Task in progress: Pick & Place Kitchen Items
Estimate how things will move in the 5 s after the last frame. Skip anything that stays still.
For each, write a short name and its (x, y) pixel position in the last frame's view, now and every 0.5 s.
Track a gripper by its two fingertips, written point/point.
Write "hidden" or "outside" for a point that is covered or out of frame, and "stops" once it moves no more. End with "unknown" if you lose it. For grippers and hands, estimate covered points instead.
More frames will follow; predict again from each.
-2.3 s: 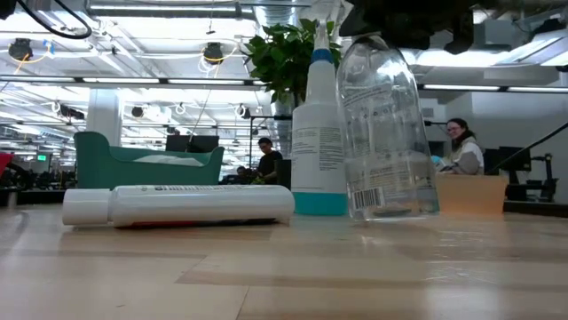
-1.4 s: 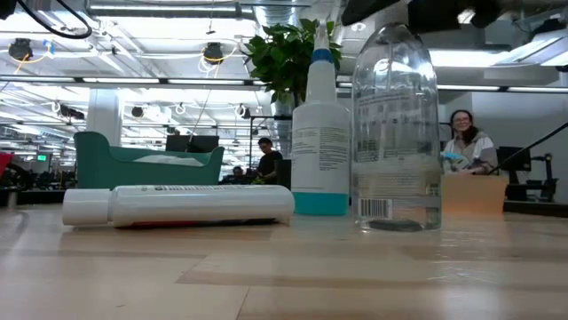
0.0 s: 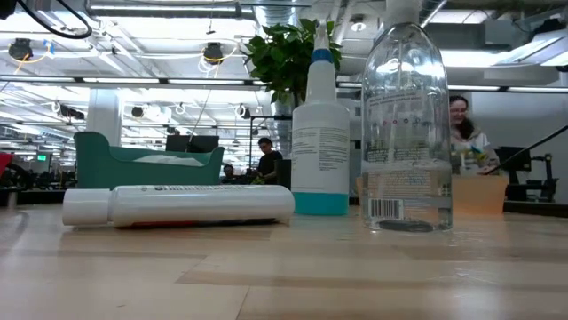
robot's right gripper: outside outside outside outside outside outside (424, 14)/(385, 28) outside/(390, 11) outside outside outside

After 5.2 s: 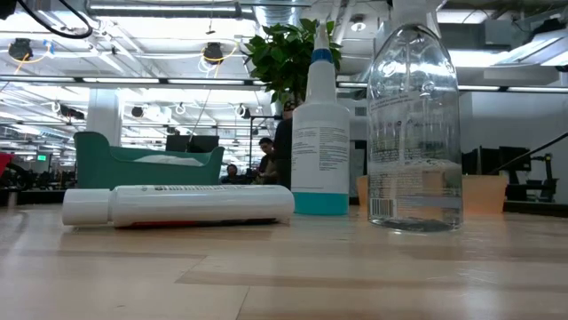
clear spray bottle: (414, 117) (422, 109) (428, 96) (429, 91) (421, 84) (399, 75) (395, 81) (404, 93) (411, 105) (420, 118) (433, 129)
robot's right gripper: outside outside outside outside outside outside (403, 11)/(410, 15) (415, 32)/(423, 34) (418, 50)/(426, 51) (420, 57)/(428, 57) (431, 69)/(439, 68)

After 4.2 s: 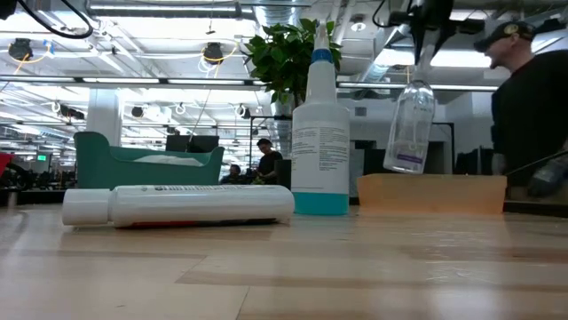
clear spray bottle: (413, 110) (425, 123) (437, 132) (444, 137) (445, 144) (447, 147) (449, 148) (453, 151) stops
robot's right gripper: (419, 55)/(427, 56) (423, 61)/(431, 61) (435, 74)/(443, 73) (439, 76)/(447, 75) (436, 84)/(443, 82) (436, 90)/(443, 89) (437, 90)/(444, 89) (430, 90)/(449, 85) (410, 71)/(431, 67) (380, 38)/(397, 38) (366, 11)/(384, 16)

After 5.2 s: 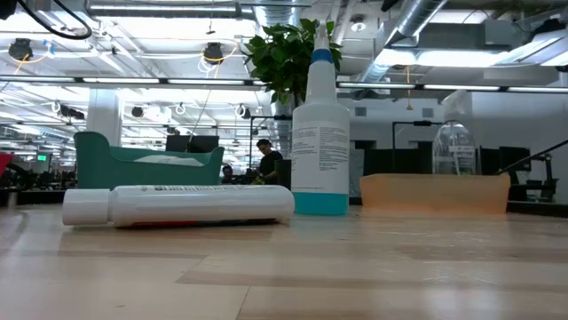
white spray bottle with blue liquid: (320, 123) (320, 123) (320, 123) (320, 123) (320, 123) (320, 123) (320, 123) (327, 121) (342, 106) (363, 79) (384, 66)
robot's right gripper: outside/(381, 4) outside outside outside outside/(335, 3) (306, 9)/(334, 15) (308, 24)/(333, 28) (319, 23)/(322, 23) outside outside outside

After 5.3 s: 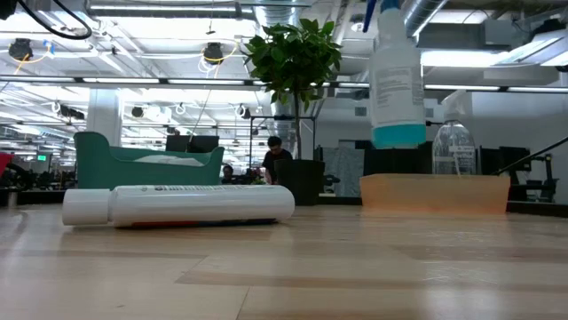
white spray bottle with blue liquid: (395, 68) (411, 68) (419, 85) (425, 101) (424, 114) (418, 126) (412, 138) (407, 148) stops
robot's right gripper: outside outside outside (418, 10)/(421, 10) (415, 25)/(418, 25) (406, 47)/(408, 46) (399, 69)/(401, 69) (400, 72)/(402, 72) (402, 73)/(404, 73) (400, 74)/(404, 74) (400, 68)/(410, 69)

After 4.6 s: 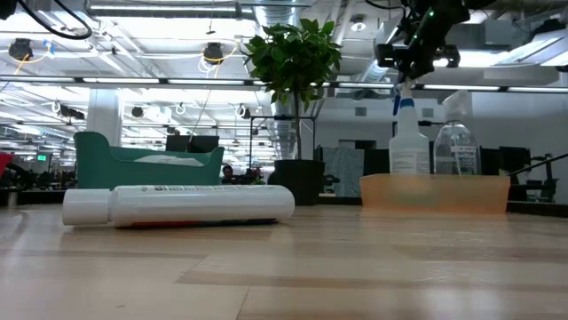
robot's left gripper: outside outside outside outside outside outside outside (191, 9)/(187, 0) (185, 13)/(178, 2) (178, 16)/(168, 3) (167, 3)/outside
robot's right gripper: (400, 73)/(404, 73) (400, 68)/(414, 68) (394, 43)/(415, 46) (391, 32)/(412, 37) (389, 23)/(409, 30) (387, 10)/(406, 19) (389, 3)/(408, 15) (390, 2)/(409, 14) outside/(412, 1) outside outside

